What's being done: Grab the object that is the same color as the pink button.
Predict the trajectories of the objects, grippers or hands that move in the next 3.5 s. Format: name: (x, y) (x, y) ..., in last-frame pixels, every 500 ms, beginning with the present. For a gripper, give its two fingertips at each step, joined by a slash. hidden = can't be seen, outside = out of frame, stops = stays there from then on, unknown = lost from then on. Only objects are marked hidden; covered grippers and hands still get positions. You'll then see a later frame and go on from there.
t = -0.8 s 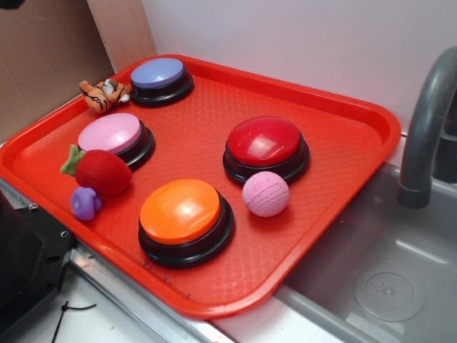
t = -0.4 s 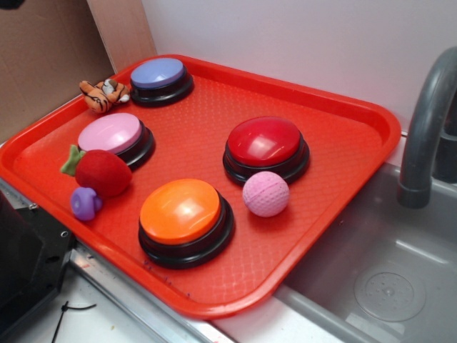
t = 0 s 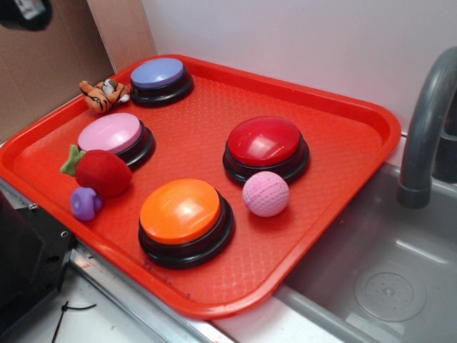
pink golf ball: (266, 194) (266, 194) (266, 194) (264, 194) (262, 195) (255, 188) (208, 114) (125, 21)
black robot gripper: outside outside (177, 118)/(230, 124) (222, 165)/(275, 176) (238, 190)/(283, 204) (236, 185)/(268, 198) (193, 111)/(219, 119) (102, 20)/(136, 24)

